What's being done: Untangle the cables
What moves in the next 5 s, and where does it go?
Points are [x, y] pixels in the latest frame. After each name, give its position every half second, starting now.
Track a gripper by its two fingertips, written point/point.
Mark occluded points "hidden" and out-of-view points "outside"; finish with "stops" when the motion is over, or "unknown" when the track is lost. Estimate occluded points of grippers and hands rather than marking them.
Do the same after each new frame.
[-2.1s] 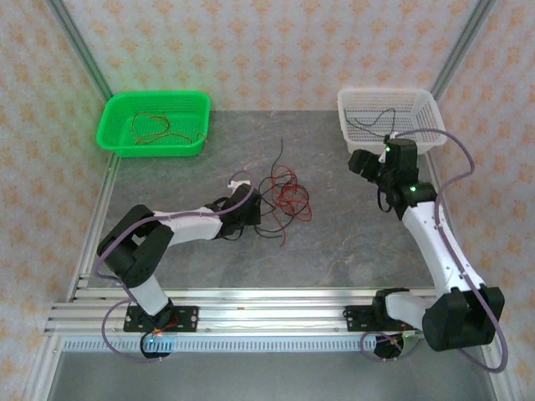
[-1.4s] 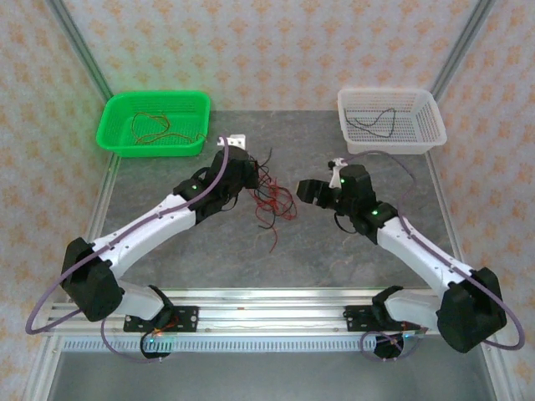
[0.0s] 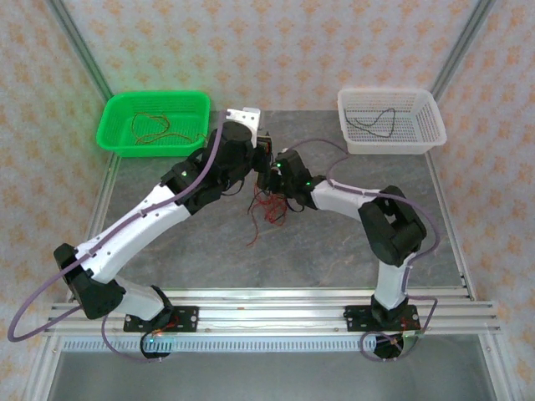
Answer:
black cable: [265, 169] [264, 158] [264, 147] [267, 143] [278, 150] [286, 153] [293, 146] [323, 123] [371, 96] [372, 103] [369, 112]
robot's left gripper: [266, 139]/[266, 139] [250, 111]/[250, 111] [239, 102]/[239, 102] [256, 120]/[256, 120] [276, 135]/[276, 135] [281, 141]/[281, 141] [264, 140]/[285, 151] [246, 148]/[277, 161] [237, 148]/[270, 158] [229, 150]/[262, 158] [228, 155]/[262, 162]
robot's right gripper: [261, 179]/[276, 182] [271, 191]/[285, 194] [275, 183]/[293, 185] [290, 168]/[311, 156] [281, 143]/[302, 124] [290, 136]/[297, 130] [298, 129]/[298, 129] [339, 97]/[339, 97] [399, 72]/[399, 72] [399, 76]/[399, 76] [381, 112]/[384, 113]

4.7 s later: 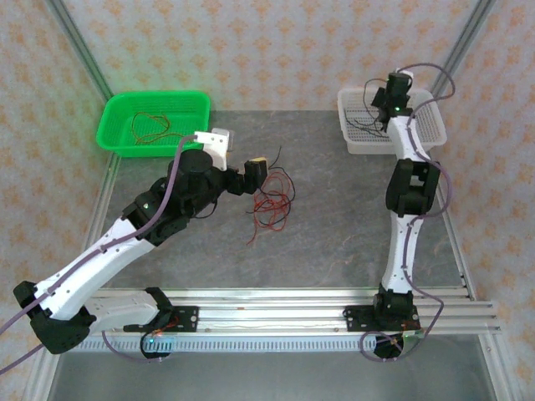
black cable: [373, 106] [367, 115] stops
black cable: [277, 181] [277, 181] [277, 181] [277, 181] [277, 181] [277, 181] [277, 181] [269, 183] [253, 183] [249, 183] [253, 185]
black cable: [278, 202] [278, 202] [278, 202] [278, 202] [278, 202] [278, 202] [278, 202] [274, 199] [267, 199] stops
red cable: [273, 196] [273, 196] [273, 196] [273, 196] [273, 196] [273, 196] [273, 196] [269, 194] [261, 190] [259, 189] [258, 184]
red cable: [270, 211] [270, 211] [270, 211] [270, 211] [270, 211] [270, 211] [270, 211] [266, 209] [257, 208] [254, 208] [252, 208]
robot's left gripper: [228, 152]/[262, 159] [228, 156]/[261, 162] [229, 175]/[258, 179] [239, 203]/[255, 205] [251, 225]/[260, 225] [252, 220]/[259, 219] [254, 220]/[258, 219] [260, 205]/[260, 205] [264, 190]/[264, 190] [263, 192]/[263, 192] [263, 177]/[263, 177]
robot's right gripper: [389, 95]/[389, 95] [376, 111]/[388, 115] [378, 102]/[394, 109] [385, 97]/[401, 105] [372, 124]/[389, 132] [372, 140]/[388, 147] [373, 140]/[389, 148] [353, 150]/[370, 156] [283, 188]/[298, 189] [267, 195]/[280, 195] [267, 202]/[280, 204]

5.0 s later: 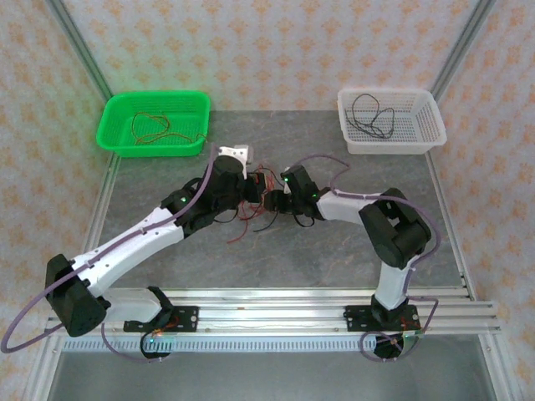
black cable: [253, 185] [251, 185] [242, 189] [243, 190] [243, 190] [243, 190] [245, 193] stops
black cable: [267, 200] [264, 200] [257, 198] [253, 199] [253, 199] [253, 200] [255, 201] stops
red cable: [258, 184] [260, 169] [245, 142] [243, 132] [246, 134] [241, 129] [204, 108] [173, 105] [163, 113] [167, 125] [170, 130]
robot's left gripper: [263, 177]/[263, 177] [257, 153]/[257, 153] [237, 115]/[237, 115] [240, 101]/[240, 101] [246, 103]/[246, 103] [238, 98]/[238, 98] [176, 63]/[176, 63] [137, 51]/[137, 51] [142, 67]/[142, 67] [171, 108]/[171, 108] [168, 127]/[177, 123]
robot's right gripper: [267, 202]/[280, 204] [271, 202]/[285, 203] [272, 202]/[285, 203] [276, 207]/[288, 207] [264, 189]/[277, 182] [264, 179]/[264, 179] [279, 204]/[279, 204] stops

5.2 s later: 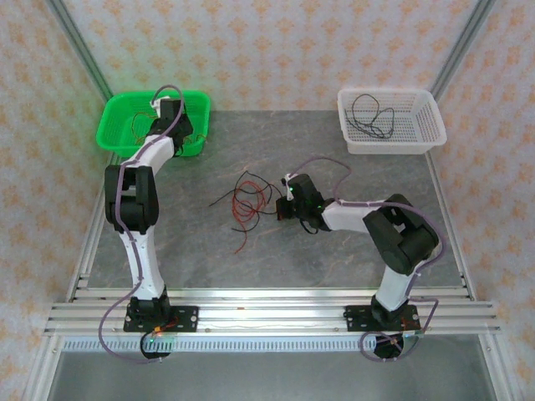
black cable: [247, 193] [250, 190] [256, 181] [264, 168] [274, 155] [308, 136] [361, 93] [396, 90] [395, 97] [387, 109] [382, 119]
robot's left gripper: [164, 128]/[180, 122] [145, 105]/[173, 93] [146, 129]/[171, 117] [189, 154]/[214, 150] [215, 185]/[241, 192] [213, 184]/[239, 190] [210, 179]/[236, 185] [204, 178]/[234, 182] [206, 179]/[236, 183] [204, 179]/[232, 181] [204, 182]/[230, 183]
robot's right gripper: [279, 205]/[279, 205] [278, 200]/[278, 200] [275, 180]/[275, 180] [271, 163]/[271, 163] [278, 150]/[278, 150] [313, 134]/[313, 134] [368, 89]/[368, 89] [400, 85]/[400, 85] [401, 90]/[401, 90] [396, 105]/[396, 105] [393, 126]/[395, 128]

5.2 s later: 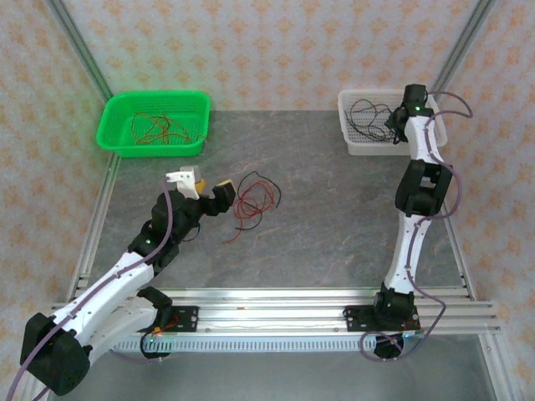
black cable: [257, 198] [257, 198] [257, 198] [257, 198] [257, 198] [257, 198] [261, 201] [264, 204] [267, 208] [268, 207] [281, 204]
red cable: [252, 204] [252, 204] [252, 204] [252, 204] [253, 204] [253, 204] [254, 204] [254, 204] [254, 204] [253, 202] [251, 190]
robot's left gripper: [204, 180]/[230, 181] [204, 183]/[227, 181] [209, 204]/[225, 201] [225, 222]/[234, 219] [232, 217]/[241, 215] [227, 208]/[234, 206] [234, 205]/[234, 205] [245, 179]/[245, 179] [247, 185]/[247, 185] [253, 183]/[253, 183] [248, 171]/[248, 171]
robot's right gripper: [393, 125]/[401, 133] [401, 121]/[415, 130] [402, 110]/[419, 119] [377, 139]/[393, 146] [358, 153]/[374, 159] [356, 157]/[372, 164] [354, 158]/[369, 165] [303, 172]/[316, 178] [270, 181]/[281, 187] [256, 191]/[269, 195] [270, 183]/[273, 185]

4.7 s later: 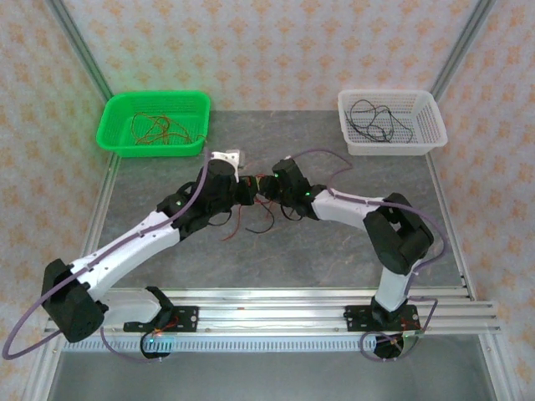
black cable: [269, 206] [288, 203] [299, 211] [293, 212] [288, 197] stops
red cable: [253, 200] [250, 184] [233, 176] [232, 166] [242, 172] [258, 178] [259, 182] [260, 188] [252, 194] [239, 170] [242, 172]
robot's left gripper: [255, 181]/[255, 181] [241, 162]/[241, 162] [215, 134]/[215, 134] [212, 129]/[212, 129] [230, 136]/[230, 136] [243, 140]/[243, 140] [247, 143]/[247, 143] [246, 147]/[246, 147] [235, 144]/[235, 144] [227, 139]/[227, 139] [234, 137]/[234, 137]
robot's right gripper: [261, 185]/[270, 189] [274, 185]/[274, 185] [291, 196]/[291, 196] [283, 185]/[290, 188] [274, 143]/[285, 149] [253, 169]/[262, 180] [246, 176]/[254, 186] [250, 187]/[258, 194] [261, 203]/[264, 205] [277, 190]/[285, 188] [280, 191]/[288, 178]

